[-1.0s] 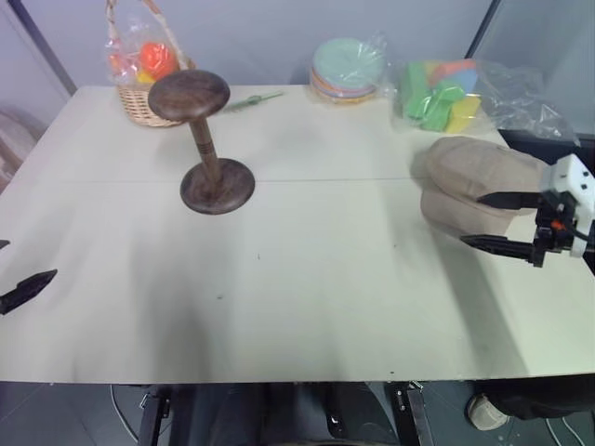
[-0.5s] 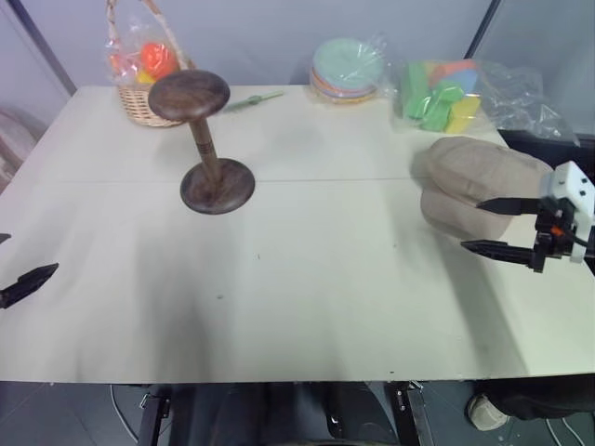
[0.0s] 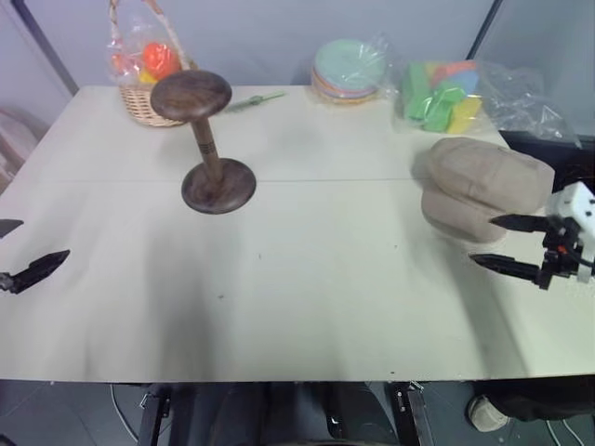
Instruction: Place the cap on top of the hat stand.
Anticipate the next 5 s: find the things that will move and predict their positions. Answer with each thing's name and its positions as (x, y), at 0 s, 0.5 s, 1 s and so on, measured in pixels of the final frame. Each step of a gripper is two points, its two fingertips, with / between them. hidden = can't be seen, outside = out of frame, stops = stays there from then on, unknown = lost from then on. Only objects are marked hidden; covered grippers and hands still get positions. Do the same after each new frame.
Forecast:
beige cap: (484, 186) (484, 186) (484, 186) (484, 187) (476, 176) (372, 19) (139, 50) (166, 122) (168, 126) (175, 125) (178, 121)
left gripper: (24, 222)/(71, 251) (192, 224)/(204, 271) (233, 207)/(240, 256) (242, 196)/(249, 245) (232, 190)/(243, 237) (87, 161)/(125, 184) outside (37, 173)/(0, 242) (67, 164)/(107, 187) (196, 177)/(219, 224) (223, 162)/(227, 190)
right gripper: (489, 220)/(468, 256) (476, 221)/(442, 256) (467, 199)/(447, 234) (468, 193)/(453, 223) (457, 195)/(453, 201) (380, 48)/(380, 58) (174, 70)/(178, 78) (197, 148)/(200, 155) (213, 155)/(214, 192) (338, 162)/(325, 215) (372, 123)/(359, 173)

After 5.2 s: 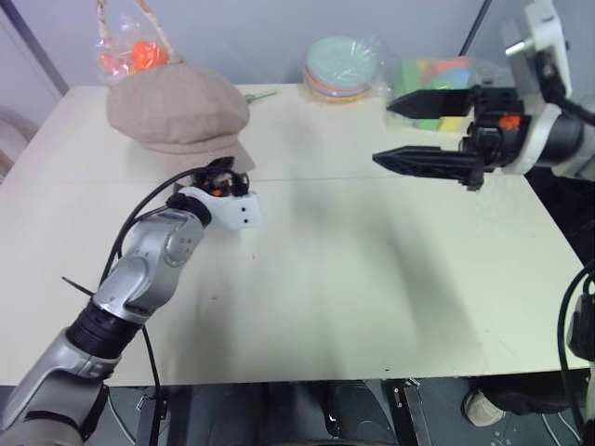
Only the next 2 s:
beige cap: (179, 119) (171, 120) (167, 122) stops
left gripper: (234, 156)/(231, 177) (205, 159)/(203, 171) (179, 163)/(173, 178) (170, 167)/(162, 182) (165, 169)/(158, 185)
right gripper: (386, 108)/(372, 157) (383, 117)/(370, 167) (380, 122)/(368, 172) (376, 127)/(366, 176) (375, 128)/(364, 178)

